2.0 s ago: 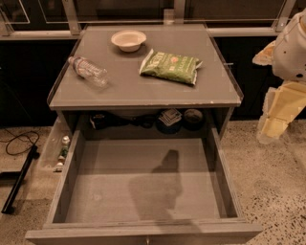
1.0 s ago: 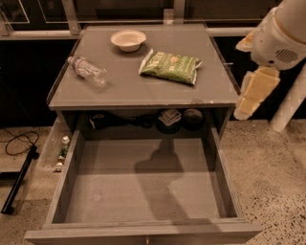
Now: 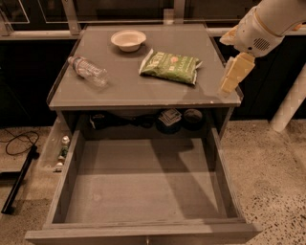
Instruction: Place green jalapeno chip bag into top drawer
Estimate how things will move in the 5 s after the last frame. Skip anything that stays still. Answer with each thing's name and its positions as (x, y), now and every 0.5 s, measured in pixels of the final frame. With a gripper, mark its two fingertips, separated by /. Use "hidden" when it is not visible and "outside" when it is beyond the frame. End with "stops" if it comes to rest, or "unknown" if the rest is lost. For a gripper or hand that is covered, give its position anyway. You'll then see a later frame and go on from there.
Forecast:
robot gripper: (223, 93)/(221, 41) (208, 84)/(212, 37) (193, 76)/(202, 34) (182, 71)/(195, 36) (176, 70)/(191, 39) (172, 75)/(187, 41) (171, 78)/(185, 45) (170, 79)/(183, 49) (169, 80)/(180, 52) (169, 76)/(178, 55) (170, 72)/(176, 57)

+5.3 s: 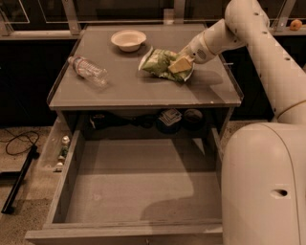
green jalapeno chip bag: (166, 65) (166, 65) (170, 68) (181, 69) (193, 76) (199, 100) (194, 132) (184, 150) (177, 152) (169, 163) (165, 168)
robot gripper: (170, 69)/(175, 59) (170, 70)/(175, 59) (175, 70)/(180, 59) (186, 72)/(192, 59) (199, 79)/(205, 64) (205, 104)/(211, 88) (201, 136)/(207, 121) (188, 152)/(195, 138) (182, 154)/(188, 141) (172, 165)/(178, 153) (168, 171)/(174, 158)

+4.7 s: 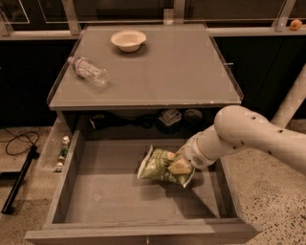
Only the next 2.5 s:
robot gripper: (169, 169)/(175, 156) (167, 172)/(174, 159) (167, 173)/(173, 161) (166, 175)/(172, 161) (165, 176)/(172, 162) (162, 188)/(178, 153)

